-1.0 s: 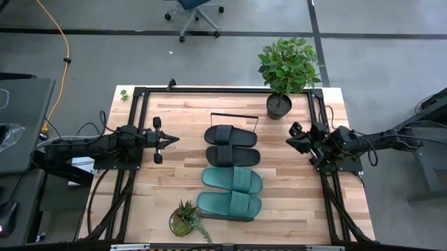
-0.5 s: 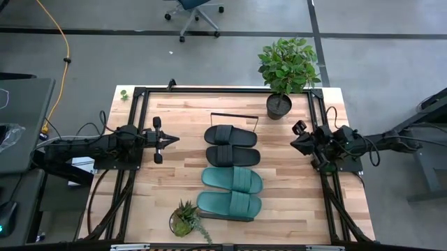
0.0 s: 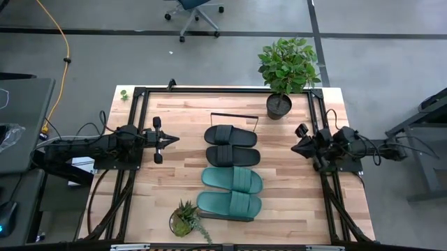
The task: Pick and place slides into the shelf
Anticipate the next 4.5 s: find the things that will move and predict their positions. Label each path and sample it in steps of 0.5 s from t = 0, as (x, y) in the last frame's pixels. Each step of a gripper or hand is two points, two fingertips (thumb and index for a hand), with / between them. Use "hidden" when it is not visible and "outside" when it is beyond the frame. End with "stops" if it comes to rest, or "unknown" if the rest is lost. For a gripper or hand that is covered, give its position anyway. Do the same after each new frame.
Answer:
human hand: outside outside outside outside outside outside outside (0, 236)/(2, 226) (0, 223)/(1, 207) (0, 223)/(1, 208)
robot's right gripper: (291, 149)/(291, 149) (285, 149)/(285, 149) (280, 145)/(280, 145) stops

